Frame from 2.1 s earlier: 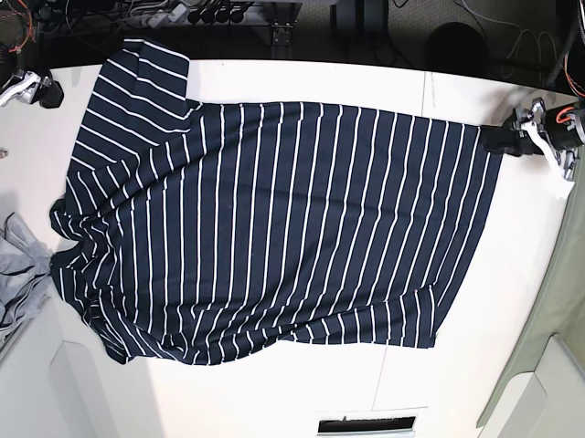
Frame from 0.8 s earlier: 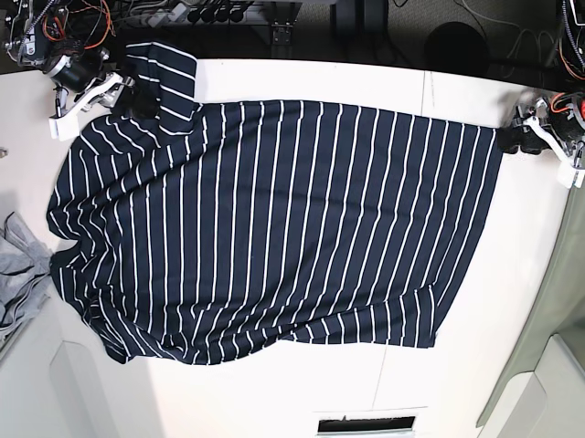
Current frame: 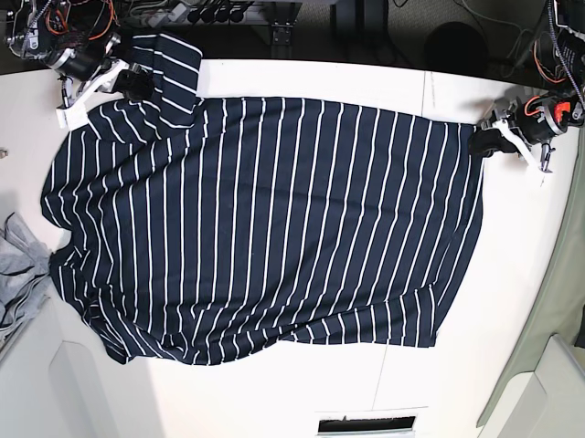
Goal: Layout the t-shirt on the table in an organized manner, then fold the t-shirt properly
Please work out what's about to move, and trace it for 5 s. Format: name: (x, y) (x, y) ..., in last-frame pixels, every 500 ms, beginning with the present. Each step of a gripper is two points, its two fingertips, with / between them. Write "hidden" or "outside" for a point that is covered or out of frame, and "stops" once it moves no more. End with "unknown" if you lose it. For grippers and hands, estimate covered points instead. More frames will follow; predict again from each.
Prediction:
navy striped t-shirt: (258, 218) (254, 204) (244, 230) (241, 246) (238, 255) (237, 255) (237, 255) (239, 250) (244, 221) (250, 192) (254, 180)
robot's left gripper: (462, 137)/(460, 137) (484, 152)/(482, 152) (487, 202)/(485, 201) (466, 234)/(464, 234) (477, 240)/(459, 236) (475, 235)/(459, 234) (485, 235)/(462, 231) (471, 227)/(447, 227) (473, 200)/(472, 199) (496, 162)/(494, 160) (499, 160)/(485, 151)
robot's right gripper: (147, 100)/(146, 100) (123, 77)/(122, 77) (92, 153)/(91, 153) (76, 238)/(75, 238) (110, 235)/(85, 227) (43, 198)/(20, 184) (62, 186)/(42, 171) (97, 203)/(78, 190) (90, 179)/(89, 179) (72, 116)/(71, 116) (75, 125)/(54, 122)

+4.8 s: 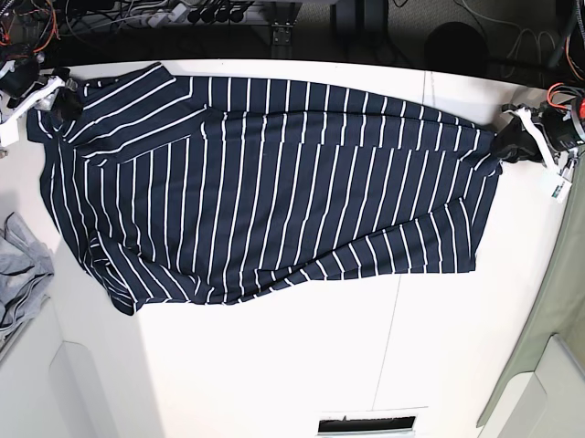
navy striped t-shirt: (252, 181) (256, 178) (256, 176) (256, 177) (256, 177) (256, 177) (258, 167) (259, 157) stops
robot's left gripper: (495, 160)/(485, 154) (508, 213)/(492, 203) (473, 244)/(452, 229) (463, 243)/(443, 239) (456, 243)/(456, 243) (492, 254)/(491, 254) (489, 231)/(489, 231) (496, 245)/(479, 241) (464, 261)/(445, 259) (453, 265)/(434, 262) (435, 257)/(433, 256)
robot's right gripper: (77, 123)/(59, 121) (36, 177)/(16, 171) (89, 269)/(68, 262) (108, 257)/(86, 251) (104, 259)/(103, 259) (88, 237)/(88, 237) (29, 158)/(28, 158) (41, 158)/(14, 157) (34, 186)/(12, 177) (56, 221)/(37, 206) (100, 239)/(84, 234)

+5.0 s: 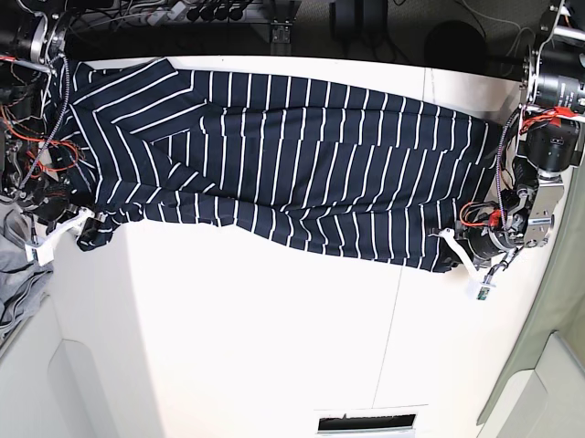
navy striped t-shirt: (260, 154) (262, 152) (264, 141) (261, 133) (259, 129) (258, 130) (257, 130) (257, 130) (245, 133) (278, 156) (298, 170)
robot's left gripper: (435, 257)/(433, 256) (457, 246)/(456, 245) (479, 218)/(477, 217) (476, 185)/(465, 174) (514, 194)/(498, 190) (504, 165)/(488, 171) (517, 172)/(504, 179) (496, 156)/(482, 162) (452, 153)/(447, 153) (489, 233)/(486, 233) (485, 266)/(482, 265)
robot's right gripper: (100, 239)/(84, 234) (71, 235)/(69, 235) (46, 184)/(45, 183) (62, 165)/(37, 162) (24, 194)/(23, 194) (108, 169)/(108, 169) (124, 163)/(123, 163) (124, 163)/(124, 163) (124, 163)/(124, 163) (126, 168)/(126, 168) (127, 169)/(126, 169)

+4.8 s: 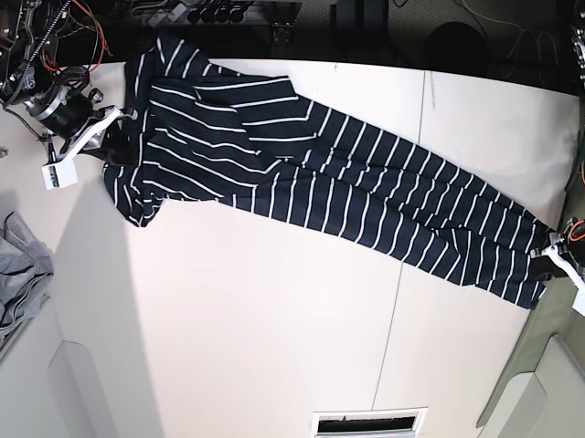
navy striped t-shirt: (303, 172) (289, 165) (274, 158) (260, 151) (260, 151) (260, 151) (267, 153) (280, 158) stops
robot's left gripper: (528, 279)/(525, 279) (389, 225)/(386, 222) (328, 193)/(311, 176) (366, 223)/(347, 208) (384, 223)/(366, 209) (383, 219)/(365, 204) (394, 185)/(377, 174) stops
robot's right gripper: (127, 169)/(126, 169) (113, 173)/(112, 173) (76, 179)/(53, 173) (149, 163)/(123, 157) (139, 197)/(110, 192) (149, 226)/(135, 222) (143, 205)/(142, 205) (197, 133)/(196, 134) (227, 129)/(200, 139) (181, 166)/(150, 175) (147, 102)/(115, 102)

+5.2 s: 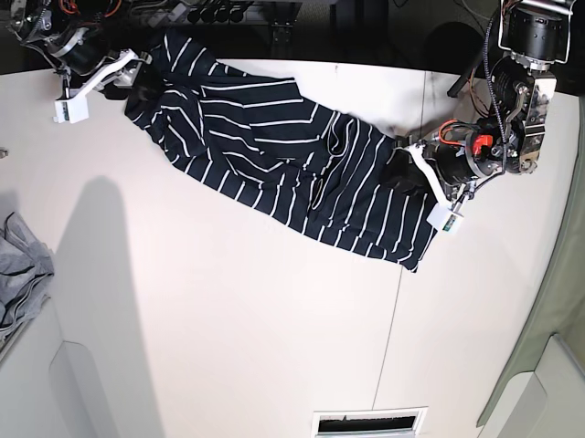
navy striped t-shirt: (282, 158) (295, 162) (263, 168) (208, 182) (250, 194) (261, 189) (260, 188) (270, 191) (280, 195) (290, 190) (289, 185)
robot's left gripper: (390, 185)/(373, 176) (390, 187)/(373, 177) (377, 209)/(361, 197) (361, 167)/(346, 154) (328, 155)/(313, 148) (351, 158)/(335, 151) (393, 225)/(385, 218) (287, 150)/(282, 143) (334, 212)/(328, 207) (346, 267)/(339, 262) (321, 220)/(315, 215)
robot's right gripper: (158, 104)/(127, 103) (207, 113)/(186, 113) (147, 142)/(142, 143) (79, 180)/(74, 179) (222, 217)/(217, 217) (331, 187)/(296, 206) (214, 301)/(214, 301) (231, 287)/(231, 287) (215, 232)/(215, 232) (231, 176)/(231, 176) (245, 280)/(245, 280)

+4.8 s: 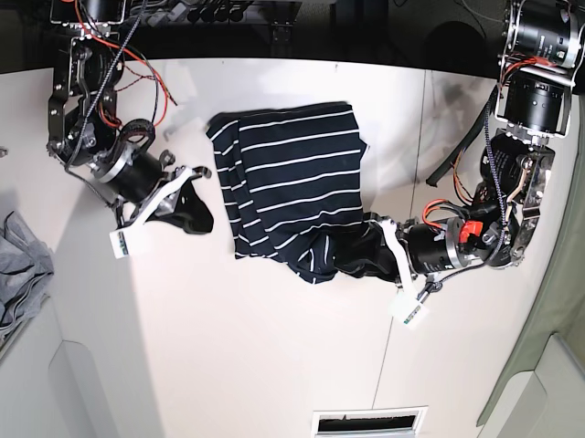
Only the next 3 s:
navy striped t-shirt: (292, 188) (285, 182) (267, 183) (243, 195) (250, 193) (260, 188) (260, 190)
robot's left gripper: (337, 266)/(331, 261) (289, 178)/(283, 173) (282, 150)/(276, 145) (283, 144)/(277, 139) (282, 155)/(276, 150) (278, 165)/(272, 160) (294, 161)/(288, 156)
robot's right gripper: (210, 238)/(210, 238) (319, 266)/(319, 266) (262, 237)/(262, 237) (218, 256)/(218, 256) (260, 241)/(260, 241) (271, 239)/(271, 239) (218, 292)/(218, 292)

